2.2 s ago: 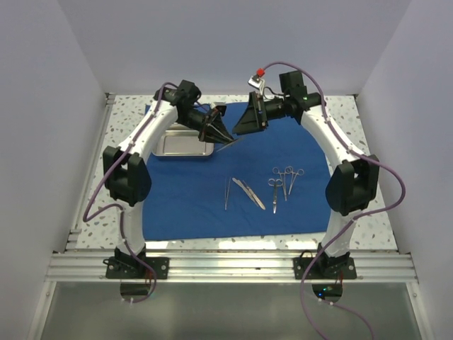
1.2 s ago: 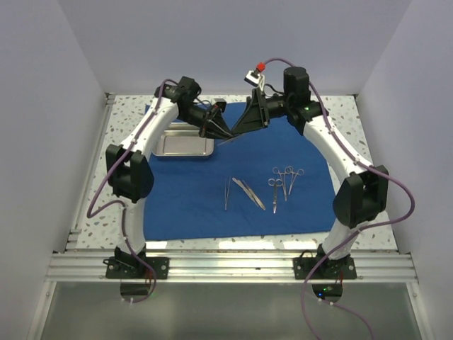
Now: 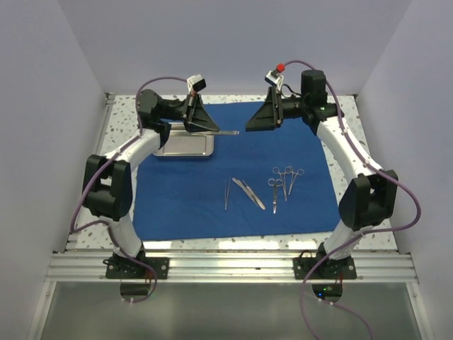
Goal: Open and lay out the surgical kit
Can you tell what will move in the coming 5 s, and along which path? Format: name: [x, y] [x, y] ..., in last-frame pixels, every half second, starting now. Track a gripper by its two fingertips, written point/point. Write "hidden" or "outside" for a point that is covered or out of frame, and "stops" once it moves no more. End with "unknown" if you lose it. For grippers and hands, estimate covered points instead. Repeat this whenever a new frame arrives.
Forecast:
steel tweezers: [215, 132] [220, 139] [224, 141] [233, 129] hidden hidden hidden hidden [221, 198] stops
robot's left gripper: [219, 129]/[219, 129] [226, 135]/[226, 135] [226, 134]/[226, 134] [224, 116]/[222, 107] [198, 118]/[207, 109] [179, 128]/[190, 122] [181, 127]/[192, 121] [190, 133]/[201, 126] [190, 134]/[201, 127] [178, 127]/[189, 121] [174, 159]/[182, 156]
robot's right gripper: [245, 126]/[246, 130] [225, 139]/[223, 142] [225, 142]/[225, 142] [231, 132]/[231, 132] [248, 158]/[248, 157] [232, 162]/[233, 162] [223, 177]/[224, 177] [224, 195]/[225, 195] [207, 199]/[226, 193] [204, 158]/[225, 155] [242, 142]/[262, 143]

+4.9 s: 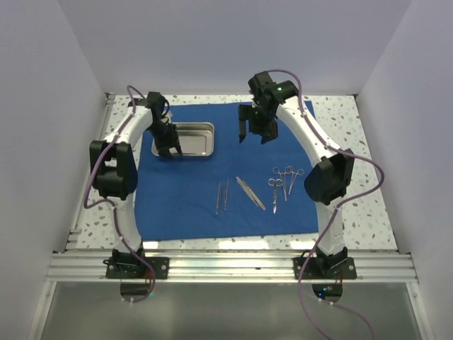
steel tray: [183, 140] [183, 140] [183, 141] [183, 146] [184, 149] [183, 144] [182, 141] [182, 146] [182, 148] [180, 141] [180, 140]
thin steel tweezers: [177, 154] [177, 154] [177, 156] [178, 161] [178, 164] [177, 158] [176, 156] [177, 161] [177, 163] [175, 155] [174, 152]
robot's left gripper: [174, 159]/[182, 155] [175, 132]/[182, 129] [182, 154]/[185, 153] [188, 165]/[190, 165] [188, 168]/[188, 168] [180, 139]/[180, 139] [166, 134]/[168, 133] [167, 168]/[167, 168] [165, 169]/[165, 169] [164, 130]/[165, 130] [164, 125]/[176, 118]
robot's right gripper: [241, 141]/[262, 142] [246, 145]/[264, 149] [255, 140]/[272, 146] [256, 141]/[273, 146] [259, 139]/[276, 145] [260, 136]/[276, 143] [260, 137]/[276, 144] [261, 138]/[276, 144] [262, 137]/[277, 144] [265, 135]/[280, 143] [265, 135]/[280, 143]

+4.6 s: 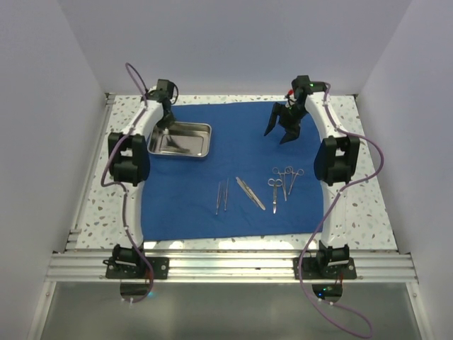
thin steel tweezers: [174, 152] [174, 152] [174, 153] [174, 158] [174, 158] [175, 155] [178, 132] [187, 134] [208, 177] [211, 192] [214, 199]
robot's left gripper: [164, 129]/[167, 128] [171, 136]/[182, 129] [178, 150]/[187, 141] [172, 160]/[180, 152] [173, 160]/[181, 154] [177, 154]/[177, 154] [178, 127]/[178, 127] [185, 132]/[185, 132] [202, 184]/[202, 184] [211, 196]/[211, 196] [208, 197]/[223, 195]
robot's right gripper: [265, 135]/[280, 143] [265, 135]/[280, 143] [265, 138]/[279, 145] [266, 135]/[280, 143] [265, 135]/[279, 144] [266, 135]/[280, 143] [267, 135]/[280, 143] [269, 127]/[283, 136] [274, 132]/[289, 141] [279, 137]/[294, 145] [280, 138]/[296, 145]

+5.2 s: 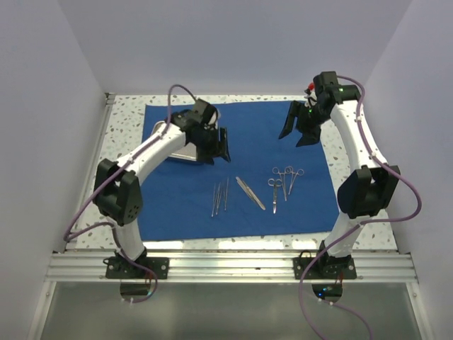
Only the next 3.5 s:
steel tray: [179, 141] [179, 141] [179, 138] [179, 136] [174, 133] [168, 131] stops
robot's left gripper: [214, 163]/[229, 160] [184, 143]/[184, 143] [180, 139]/[180, 139] [172, 124]/[172, 124] [159, 125]/[159, 125] [146, 130]/[159, 121] [147, 124]/[163, 114] [150, 126]/[166, 118]
robot's right gripper: [281, 137]/[297, 145] [280, 131]/[297, 139] [280, 132]/[296, 140] [280, 135]/[296, 142] [280, 135]/[297, 142] [281, 136]/[298, 143] [284, 130]/[304, 137] [286, 123]/[305, 130]

